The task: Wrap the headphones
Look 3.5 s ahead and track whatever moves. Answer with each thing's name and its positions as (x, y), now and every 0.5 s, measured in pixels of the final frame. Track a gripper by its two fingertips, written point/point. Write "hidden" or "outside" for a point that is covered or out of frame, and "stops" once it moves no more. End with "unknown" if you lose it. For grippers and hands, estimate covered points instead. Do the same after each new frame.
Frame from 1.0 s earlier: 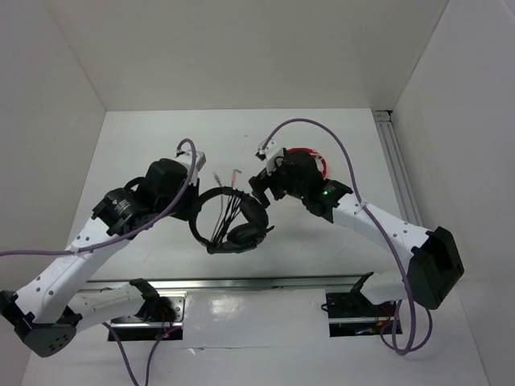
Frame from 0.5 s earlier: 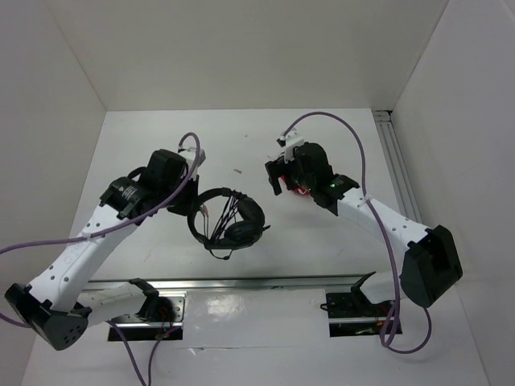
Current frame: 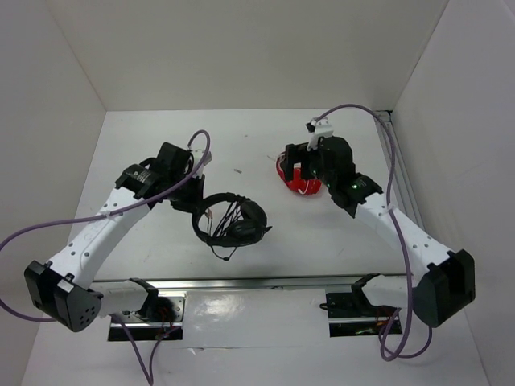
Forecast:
black headphones with cable: (229, 220) (229, 209) (238, 182) stops
robot's left gripper: (202, 210)/(203, 211) (197, 203)/(199, 203) (208, 181)/(209, 181) (210, 173)/(212, 173) (211, 180)/(213, 180) (203, 181)/(216, 181) (196, 149)/(215, 146) (135, 200)/(162, 195)
robot's right gripper: (281, 164)/(307, 158) (277, 173)/(299, 161) (281, 189)/(302, 178) (276, 201)/(297, 187) (273, 204)/(294, 190) (272, 205)/(293, 191) (270, 202)/(292, 189) (311, 193)/(337, 186)

